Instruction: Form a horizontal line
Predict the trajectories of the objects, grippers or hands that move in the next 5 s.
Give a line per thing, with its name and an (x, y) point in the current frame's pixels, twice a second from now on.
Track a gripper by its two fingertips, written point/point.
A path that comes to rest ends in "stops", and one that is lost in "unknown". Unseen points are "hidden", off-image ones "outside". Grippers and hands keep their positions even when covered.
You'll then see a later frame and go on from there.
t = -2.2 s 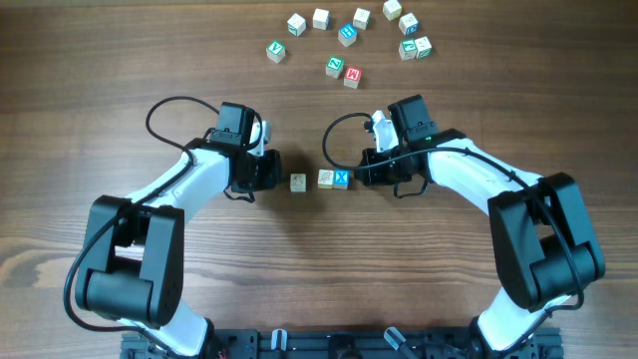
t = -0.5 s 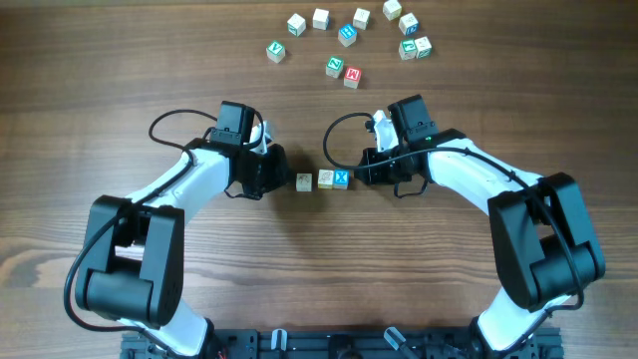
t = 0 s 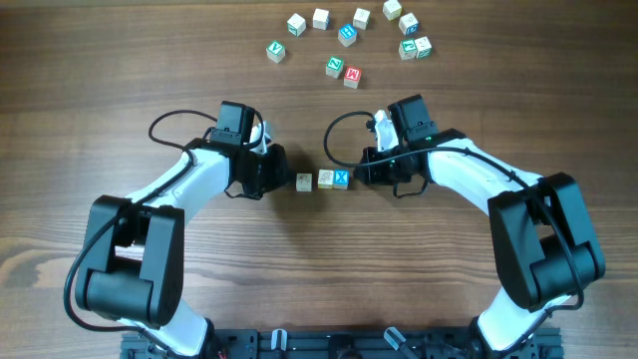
robot's right gripper: (356, 174)/(360, 174) (348, 173)/(351, 173) (354, 170)/(354, 170) (346, 176)/(346, 176) (343, 176)/(343, 176) (352, 172)/(352, 172) (336, 133)/(336, 134) (318, 150)/(318, 150) (315, 155)/(315, 155) (315, 161)/(315, 161) (313, 163)/(314, 163)

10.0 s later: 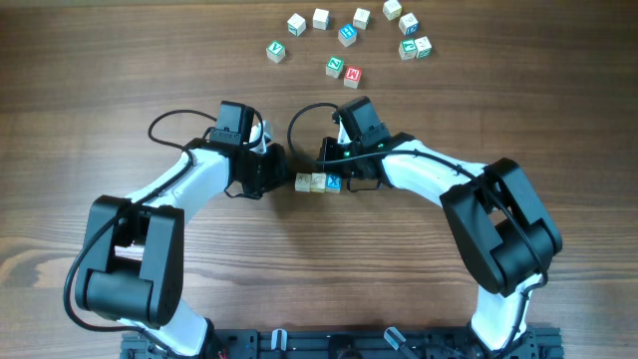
robot's left gripper: (294, 177)/(294, 177) (294, 177)/(294, 177) (294, 177)/(294, 177) (294, 177)/(294, 177) (289, 170)/(289, 170) (274, 174)/(275, 173) (280, 177)/(280, 177) (294, 178)/(294, 178) (296, 181)/(296, 181) stops
robot's right gripper: (319, 163)/(319, 163) (317, 160)/(317, 160) (339, 149)/(339, 149) (341, 151)/(341, 151) (345, 155)/(345, 155) (347, 159)/(347, 159) (370, 142)/(371, 142) (390, 120)/(391, 120) (405, 125)/(405, 126) stops

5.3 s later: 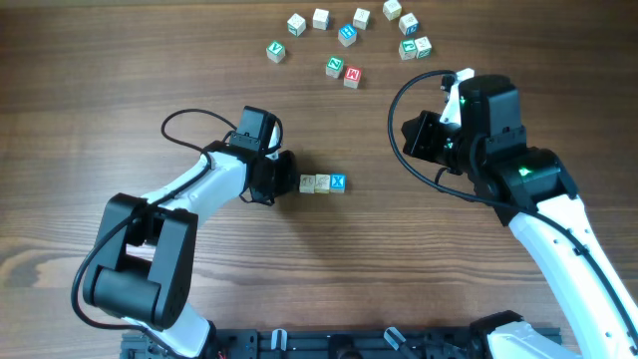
robot's left gripper: (297, 184)/(297, 184) (297, 185)/(297, 185) (298, 185)/(298, 185) (299, 186)/(299, 185) (284, 182)/(284, 182) (268, 173)/(268, 173) (258, 166)/(258, 166) stops
robot's right gripper: (406, 126)/(406, 126) (406, 126)/(406, 126) (406, 126)/(406, 126) (408, 125)/(408, 125) (396, 130)/(397, 131) (363, 120)/(363, 120) (345, 121)/(345, 121) (340, 137)/(340, 137) (335, 148)/(335, 148) (336, 156)/(337, 156) (335, 161)/(336, 161)

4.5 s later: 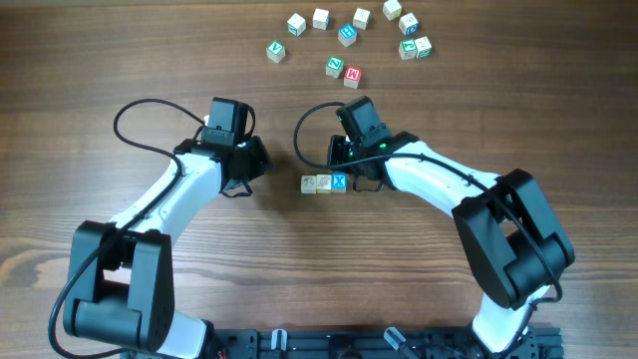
robot's right gripper: (336, 156)/(337, 156) (335, 161)/(336, 161) (335, 163)/(335, 163) (333, 164)/(333, 164) (333, 165)/(333, 165) (333, 165)/(333, 165) (332, 166)/(333, 166) (332, 166)/(333, 166) (331, 162)/(332, 162) (358, 162)/(359, 163) (354, 177)/(355, 177)

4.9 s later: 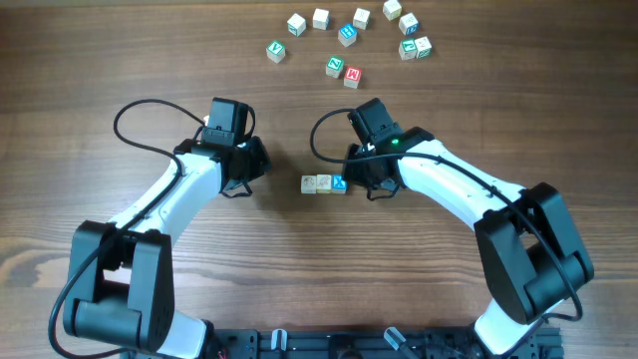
robot's left gripper: (257, 165)/(258, 165) (257, 165)/(258, 165) (257, 165)/(258, 165) (257, 165)/(258, 165) (257, 165)/(258, 165) (257, 165)/(258, 165) (241, 144)/(241, 144) (173, 152)/(173, 152) (132, 103)/(132, 103) (104, 140)/(131, 121) (95, 183)/(144, 151)
robot's right gripper: (356, 175)/(356, 175) (351, 180)/(352, 180) (351, 179)/(351, 179) (351, 176)/(351, 177) (347, 183)/(347, 183) (353, 179)/(353, 179) (397, 142)/(397, 142) (475, 123)/(494, 129) (508, 111)/(558, 139) (563, 108)/(614, 146) (633, 173)/outside

